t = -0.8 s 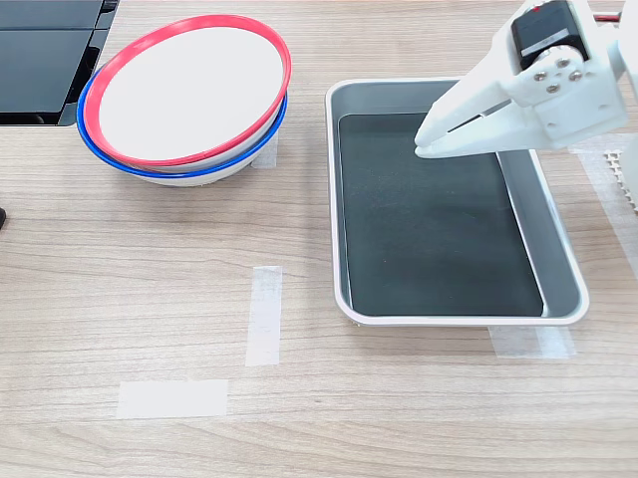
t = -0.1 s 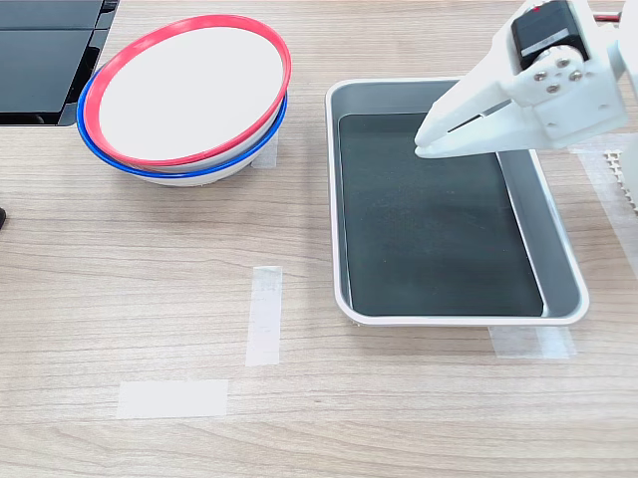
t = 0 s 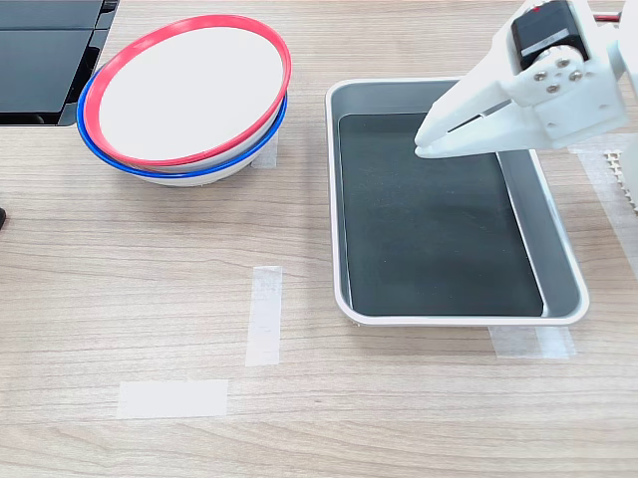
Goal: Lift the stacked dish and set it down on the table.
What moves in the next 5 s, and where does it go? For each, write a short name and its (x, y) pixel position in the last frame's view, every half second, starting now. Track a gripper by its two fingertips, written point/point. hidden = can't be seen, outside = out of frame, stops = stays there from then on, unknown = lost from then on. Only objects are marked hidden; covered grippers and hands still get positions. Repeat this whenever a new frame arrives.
white bowl with red rim: (187, 94) (187, 94) (187, 94) (187, 94) (177, 88) (175, 84) (152, 71) (122, 154) (132, 306) (142, 306) (152, 306)
white robot gripper: (417, 142)/(417, 152) (417, 142)/(417, 152) (386, 99)/(402, 117) (275, 64)/(319, 90) (231, 45)/(277, 78) (241, 55)/(269, 83) (245, 50)/(260, 71) (242, 90)/(254, 127) (233, 233)/(249, 249) (256, 207)/(272, 219) (278, 181)/(294, 189)

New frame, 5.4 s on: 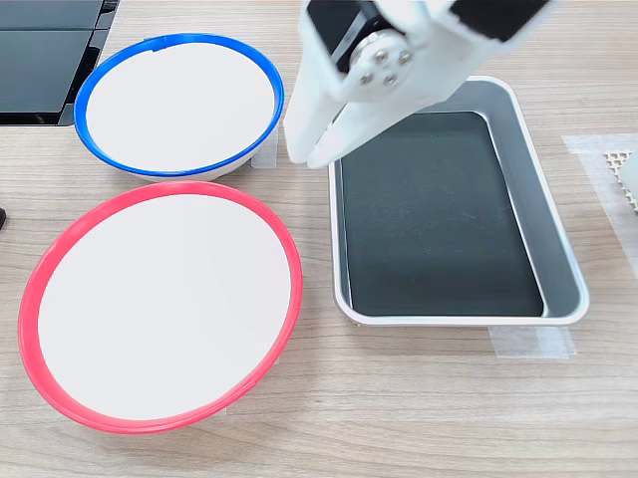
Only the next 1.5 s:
white robot gripper: (296, 160)/(312, 165) (383, 125)/(385, 134) (414, 143)/(414, 153) (418, 148)/(418, 158)

